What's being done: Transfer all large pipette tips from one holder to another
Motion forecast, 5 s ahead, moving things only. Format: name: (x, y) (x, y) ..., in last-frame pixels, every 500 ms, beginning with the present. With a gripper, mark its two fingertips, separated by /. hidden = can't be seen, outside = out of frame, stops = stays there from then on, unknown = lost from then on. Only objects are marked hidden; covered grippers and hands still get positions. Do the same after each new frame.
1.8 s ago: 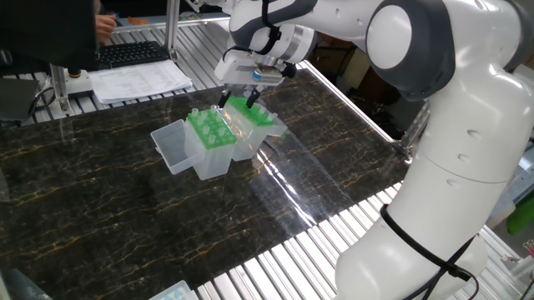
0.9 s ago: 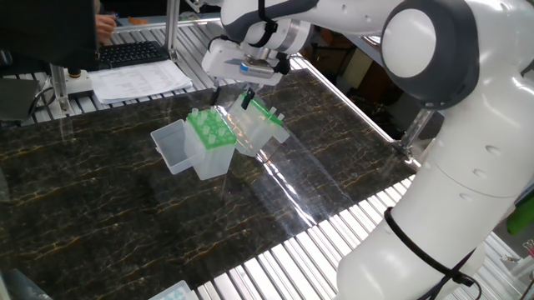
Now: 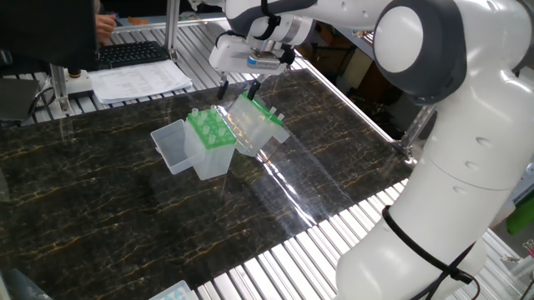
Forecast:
gripper: (247, 100)/(221, 100) (253, 95)/(228, 96) (260, 88)/(238, 91) (264, 85)/(243, 89) (266, 82)/(246, 87) (268, 84)/(245, 85) (271, 86)/(246, 85) (281, 89)/(259, 90) (283, 93)/(260, 95) (283, 98)/(260, 100) (282, 102)/(260, 104)

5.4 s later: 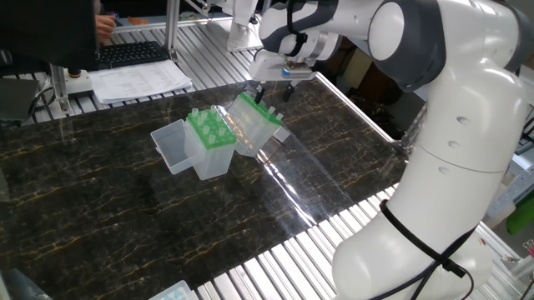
gripper: (281, 102)/(258, 104) (280, 103)/(255, 104) (279, 103)/(254, 104) (281, 98)/(257, 100) (284, 96)/(261, 99) (284, 98)/(261, 101) (282, 101)/(259, 104) (278, 104)/(253, 106) (276, 107)/(250, 107) (275, 109)/(248, 109) (274, 113)/(247, 112)

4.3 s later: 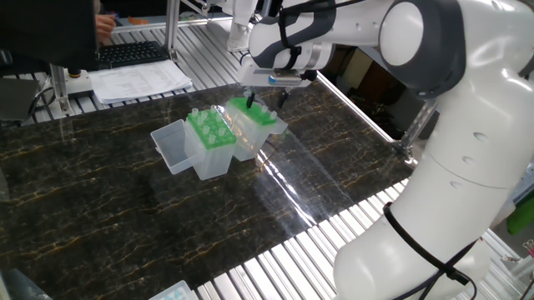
gripper: (276, 108)/(249, 108) (275, 110)/(247, 109) (274, 114)/(246, 113) (274, 118)/(245, 116) (272, 123)/(244, 122) (278, 110)/(249, 109) (287, 98)/(259, 98) (290, 91)/(265, 93) (293, 88)/(270, 92) (292, 91)/(270, 95) (292, 94)/(271, 99)

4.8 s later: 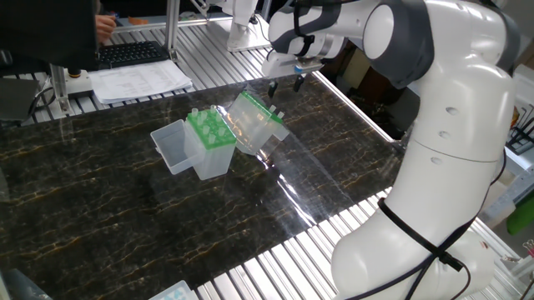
gripper: (292, 92)/(270, 97) (294, 96)/(273, 102) (296, 102)/(275, 108) (297, 105)/(277, 110) (296, 106)/(275, 111) (295, 106)/(273, 110) (292, 105)/(269, 109) (291, 106)/(266, 108) (291, 106)/(266, 109) (296, 101)/(273, 105) (300, 98)/(279, 104)

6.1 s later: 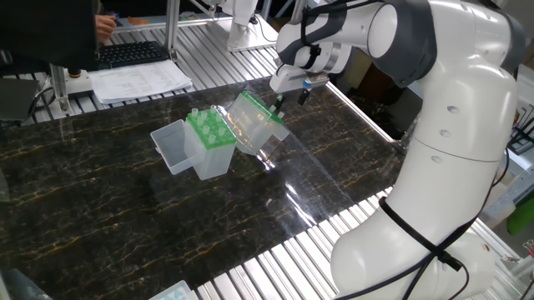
clear pipette tip holder with green rack: (256, 123) (253, 125) (250, 126) (247, 128) stops
gripper: (297, 106)/(276, 111) (293, 107)/(272, 111) (289, 109)/(266, 111) (287, 110)/(262, 111) (285, 112)/(260, 112) (285, 111)/(259, 112) (285, 111)/(258, 110) (282, 108)/(254, 106) (275, 108)/(245, 104) stops

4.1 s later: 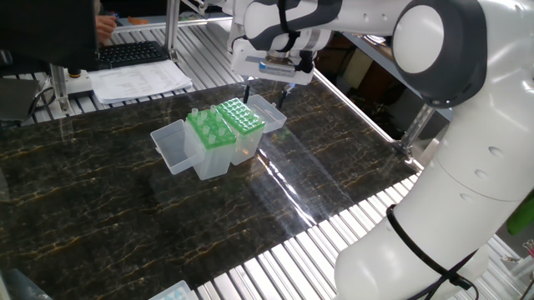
gripper: (275, 108)/(245, 104) (274, 108)/(244, 103) (274, 107)/(244, 102) (274, 106)/(244, 103) (273, 104)/(244, 105) (264, 108)/(234, 107) (256, 113)/(225, 111) (251, 117)/(220, 113) (246, 118)/(215, 111) (243, 118)/(212, 111) (241, 120)/(211, 113)

